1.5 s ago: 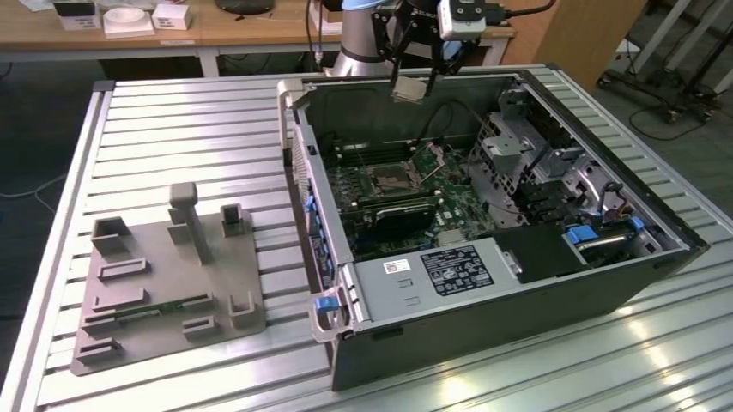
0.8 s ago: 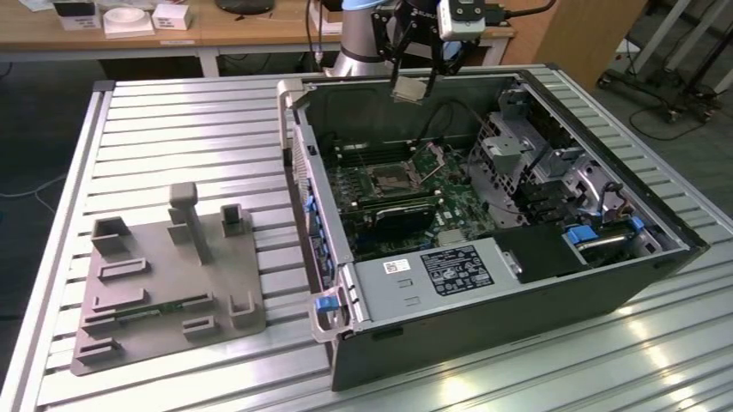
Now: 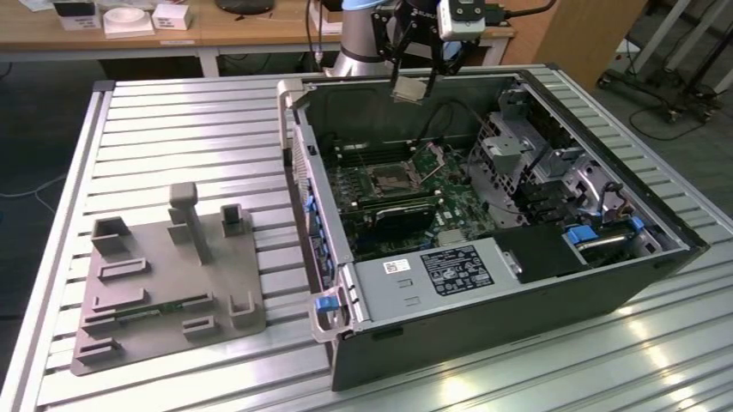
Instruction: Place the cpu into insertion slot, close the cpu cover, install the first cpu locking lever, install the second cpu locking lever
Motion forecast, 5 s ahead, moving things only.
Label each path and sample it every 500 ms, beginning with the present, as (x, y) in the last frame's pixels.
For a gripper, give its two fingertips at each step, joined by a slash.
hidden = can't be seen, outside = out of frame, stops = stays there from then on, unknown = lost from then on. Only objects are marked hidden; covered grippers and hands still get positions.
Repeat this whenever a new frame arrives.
silver CPU chip: (410, 88) (410, 89) (410, 90) (409, 92) (409, 94) (409, 96) (408, 99) (408, 101) stops
gripper: (425, 98)/(397, 90) (426, 98)/(397, 90) (426, 100)/(398, 90) (426, 101)/(398, 91) (425, 104)/(398, 93) (425, 107)/(399, 95) (425, 111)/(400, 97) (424, 113)/(401, 99) (424, 116)/(402, 101) stops

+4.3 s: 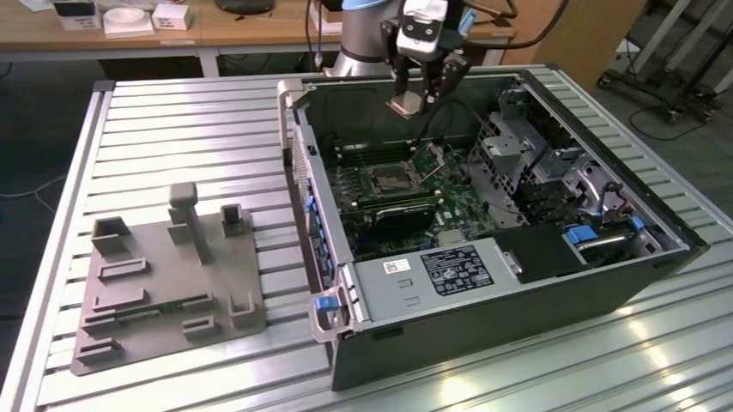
silver CPU chip: (408, 104) (407, 106) (407, 106) (407, 106) (405, 108) (403, 110) (401, 113) stops
gripper: (424, 117)/(402, 102) (423, 119)/(403, 103) (422, 121)/(404, 104) (422, 121)/(404, 104) (422, 122)/(403, 105) (418, 125)/(400, 108) (415, 128)/(397, 111) stops

